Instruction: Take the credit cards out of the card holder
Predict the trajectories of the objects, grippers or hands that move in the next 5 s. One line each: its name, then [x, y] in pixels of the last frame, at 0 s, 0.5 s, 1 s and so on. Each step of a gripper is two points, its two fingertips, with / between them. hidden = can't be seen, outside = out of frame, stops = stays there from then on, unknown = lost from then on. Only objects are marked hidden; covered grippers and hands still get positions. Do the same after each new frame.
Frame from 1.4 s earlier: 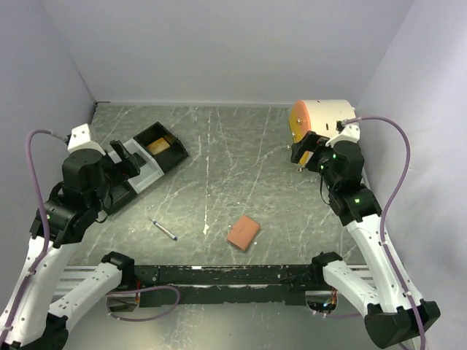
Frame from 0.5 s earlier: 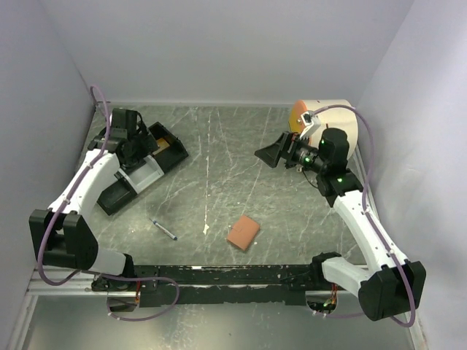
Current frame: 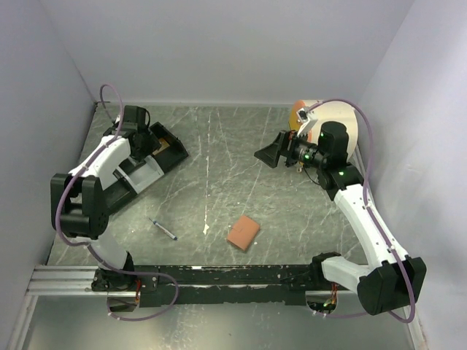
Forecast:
black and white three-compartment tray: [139, 168] [140, 168] [141, 167] [146, 167] [169, 169] [193, 171] [202, 169] [210, 168] stops
robot's left gripper: [143, 161]/[157, 150] [145, 160]/[155, 153] [152, 158]/[156, 155] [160, 160]/[164, 157] [185, 165]/[189, 163] [209, 169]/[214, 167] [218, 169]/[224, 167] [225, 168]/[233, 165] [221, 159]/[240, 153] [200, 180]/[219, 178] [195, 195]/[213, 193]
robot's right gripper: [255, 153]/[272, 149] [255, 155]/[272, 151] [254, 155]/[271, 152] [254, 154]/[271, 152] [254, 156]/[271, 156] [255, 158]/[272, 158] [255, 159]/[273, 159] [255, 162]/[273, 163] [253, 185]/[270, 191] [253, 230]/[265, 235] [251, 229]/[259, 235]

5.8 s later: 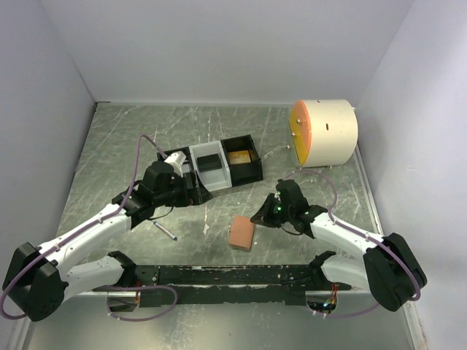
brown leather card holder: [242, 233] [242, 233] [245, 225] [248, 216] [247, 216] [245, 217] [244, 215] [233, 221] stops
robot's left gripper: [194, 198]/[212, 197] [193, 200]/[212, 198] [193, 202]/[211, 200] [191, 204]/[210, 202] [174, 202]/[195, 196] [145, 208]/[165, 194] [127, 210]/[148, 193] [140, 201]/[161, 188] [186, 202]/[202, 197] [199, 214]/[213, 209] [195, 211]/[210, 207]
robot's right gripper: [251, 220]/[252, 220] [249, 229]/[258, 233] [248, 228]/[250, 229] [253, 213]/[255, 213] [252, 208]/[254, 208] [242, 210]/[243, 209] [235, 212]/[237, 210] [229, 200]/[239, 198] [237, 210]/[246, 208] [228, 220]/[235, 217] [229, 217]/[236, 214]

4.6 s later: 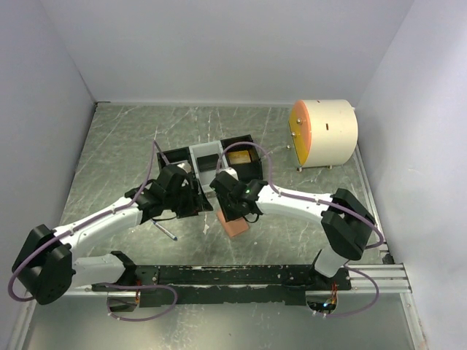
brown leather card holder: [233, 221] [233, 221] [232, 221] [230, 222] [228, 222] [228, 222] [227, 222] [227, 222] [221, 223] [212, 224] [208, 224]
robot's left gripper: [198, 213]/[213, 209] [195, 212]/[209, 207] [199, 215]/[213, 211] [206, 226]/[220, 224] [213, 227]/[225, 225] [211, 226]/[222, 225] [209, 226]/[220, 225] [208, 226]/[219, 225] [196, 221]/[215, 217] [177, 219]/[197, 209] [170, 221]/[190, 210]
robot's right gripper: [227, 217]/[234, 214] [231, 218]/[237, 215] [235, 217]/[237, 217] [234, 217]/[235, 217] [230, 219]/[231, 218] [235, 217]/[237, 217] [239, 212]/[247, 211] [241, 215]/[243, 215] [232, 212]/[233, 212] [216, 212]/[217, 212] [211, 212]/[211, 212]

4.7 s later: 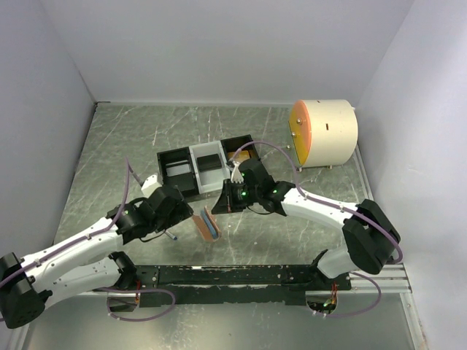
brown leather card holder: [207, 225] [209, 224] [211, 223] [214, 223] [217, 224] [220, 225] stops
white and blue pen: [164, 230] hidden hidden hidden [139, 247] [132, 251] stops
robot's left gripper: [172, 220]/[192, 210] [171, 222]/[192, 212] [176, 235]/[197, 226] [160, 239]/[180, 228] [182, 220]/[202, 213] [202, 227]/[218, 223] [214, 228]/[226, 226] [226, 231]/[234, 231] [228, 235]/[238, 235] [226, 236]/[236, 235] [218, 228]/[232, 227]
robot's right gripper: [213, 212]/[213, 212] [219, 210]/[220, 210] [236, 218]/[237, 218] [248, 221]/[248, 222] [247, 221]/[248, 221] [250, 227]/[251, 228] [250, 227]/[251, 227] [247, 222]/[251, 222] [242, 205]/[249, 205] [233, 217]/[235, 217] [238, 224]/[241, 224]

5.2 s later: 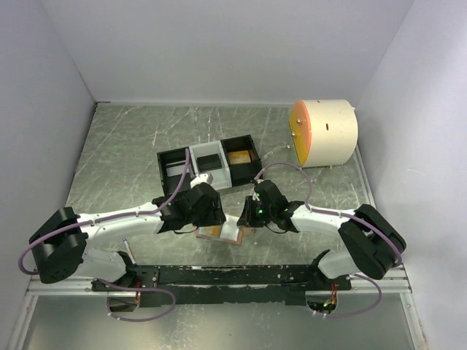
brown leather card holder: [220, 228] [218, 227] [217, 226] [220, 228] [222, 230] [221, 231] [224, 231] [227, 232] stops
robot's left gripper: [211, 220]/[226, 219] [206, 223]/[218, 222] [208, 226]/[217, 225] [221, 230]/[225, 230] [218, 229]/[223, 228] [202, 220]/[213, 220] [208, 225]/[212, 225] [211, 231]/[215, 231] stops
robot's right gripper: [237, 224]/[240, 224] [233, 221]/[236, 221] [224, 215]/[228, 215] [226, 209]/[229, 209] [223, 222]/[225, 223] [224, 223]/[226, 223] [224, 223]/[226, 224] [226, 224]/[228, 225] stops

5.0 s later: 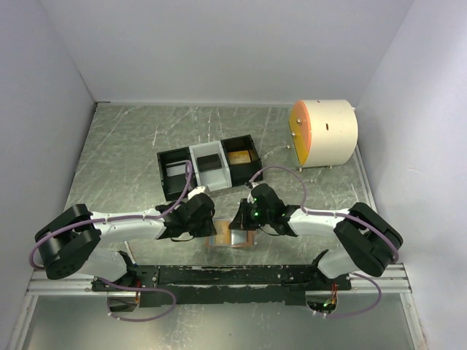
robot's right gripper: [229, 227]/[230, 227] [225, 228]/[230, 229] [230, 227]/[231, 227] [231, 228]/[234, 229] [232, 228]/[235, 228] [232, 227]/[235, 228] [233, 229]/[235, 230] [236, 228]/[237, 228] [242, 228]/[243, 229] [237, 230]/[241, 231] [237, 230]/[237, 230]

